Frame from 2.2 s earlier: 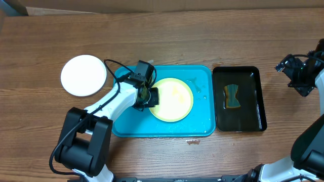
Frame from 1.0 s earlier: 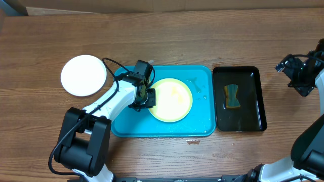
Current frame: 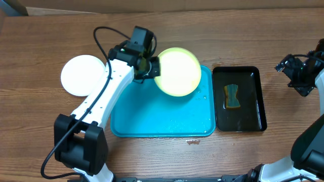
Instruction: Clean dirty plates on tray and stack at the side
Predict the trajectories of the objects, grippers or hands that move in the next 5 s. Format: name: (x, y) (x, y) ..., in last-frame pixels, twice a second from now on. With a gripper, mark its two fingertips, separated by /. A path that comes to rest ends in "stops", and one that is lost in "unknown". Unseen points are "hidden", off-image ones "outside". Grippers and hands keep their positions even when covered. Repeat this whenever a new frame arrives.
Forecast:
yellow plate: (177, 72) (217, 76) (236, 76) (244, 80) (218, 74) (191, 66) (116, 57) (95, 68) (84, 75) stops
robot's left gripper: (156, 72)/(156, 72) (196, 69)/(196, 69) (219, 69)/(219, 69) (235, 68)/(235, 69) (230, 69)/(230, 69) (185, 65)/(185, 65) (92, 67)/(92, 67) (56, 76)/(56, 76) (65, 79)/(72, 71) (84, 69)/(98, 56) (78, 73)/(94, 59)

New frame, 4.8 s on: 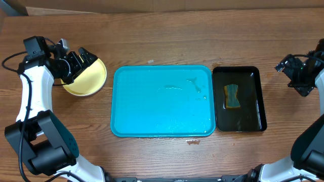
robot's left gripper: (81, 71)/(96, 58) (75, 74)/(92, 61) (74, 74)/(91, 61) (74, 74)/(91, 61) (74, 74)/(91, 61) (74, 74)/(91, 61) (74, 74)/(91, 61) (74, 74)/(91, 61) (74, 74)/(91, 61) (74, 74)/(91, 61) (82, 70)/(99, 58)
robot's right gripper: (277, 68)/(294, 86) (276, 67)/(294, 85) (232, 57)/(260, 61) (278, 86)/(318, 76) (263, 100)/(297, 93) (246, 98)/(274, 95) (238, 102)/(263, 102) (236, 104)/(263, 100) stops

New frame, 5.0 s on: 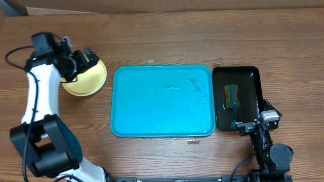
robot's left gripper: (82, 70)/(99, 58) (91, 50)/(115, 44) (80, 57)/(110, 56) (94, 95)/(120, 96) (77, 93)/(111, 101) (77, 98)/(109, 104) (86, 99)/(114, 102) (93, 107)/(117, 106) stops

